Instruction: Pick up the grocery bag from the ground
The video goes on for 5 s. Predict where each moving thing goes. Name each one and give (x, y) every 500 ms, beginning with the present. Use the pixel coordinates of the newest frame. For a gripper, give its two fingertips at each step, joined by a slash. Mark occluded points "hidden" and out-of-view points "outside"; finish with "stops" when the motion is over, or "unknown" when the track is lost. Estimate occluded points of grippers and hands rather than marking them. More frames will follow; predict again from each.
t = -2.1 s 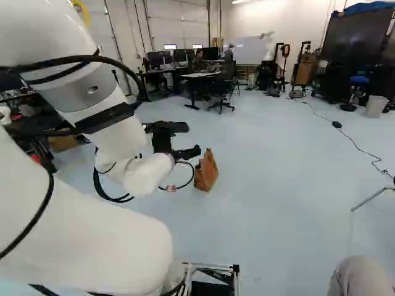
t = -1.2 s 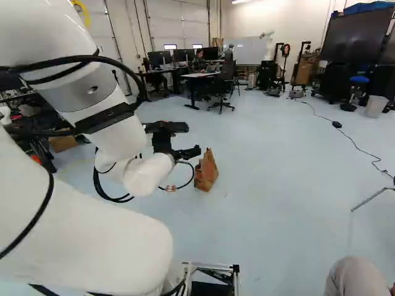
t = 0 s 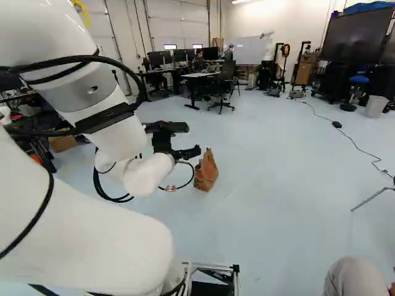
brown paper grocery bag: (206, 172) (205, 176) (203, 181) (201, 188) (198, 195) (196, 203) (195, 207) stops
robot's right gripper: (171, 146)/(198, 147) (171, 146)/(198, 147) (171, 146)/(198, 147) (171, 146)/(198, 147) (171, 146)/(198, 147) (171, 146)/(198, 147) (171, 146)/(198, 146) (173, 142)/(199, 143) (174, 135)/(199, 135) (175, 134)/(197, 134) (173, 145)/(194, 144)

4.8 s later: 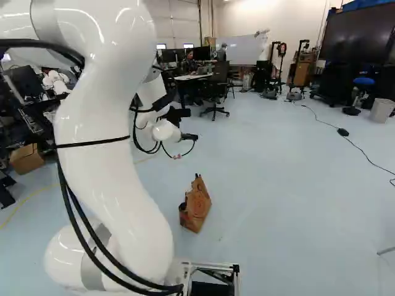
robot's right gripper: (174, 140)/(195, 140) (175, 155)/(195, 154) (179, 167)/(199, 167) (181, 174)/(200, 174) (182, 182)/(201, 182) (183, 188)/(201, 189) (184, 195)/(202, 195) (185, 201)/(202, 201) (188, 202)/(199, 202) (193, 203)/(194, 203) (193, 198)/(194, 198)

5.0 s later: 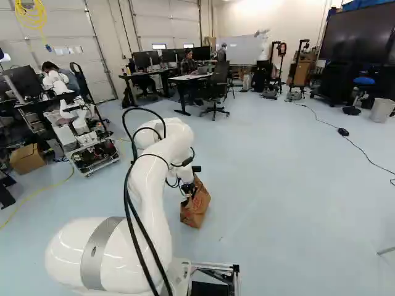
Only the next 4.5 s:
brown paper grocery bag: (195, 203) (194, 197) (194, 190) (193, 182) (192, 175) (191, 171) (191, 169) (191, 163) (191, 156) (190, 150)
robot's right gripper: (193, 198)/(194, 198) (192, 192)/(193, 192) (191, 186)/(192, 186) (190, 178)/(191, 178) (190, 171)/(191, 171) (189, 168)/(190, 168) (189, 166)/(190, 166) (189, 161)/(190, 161) (189, 155)/(190, 155) (188, 149)/(189, 149)

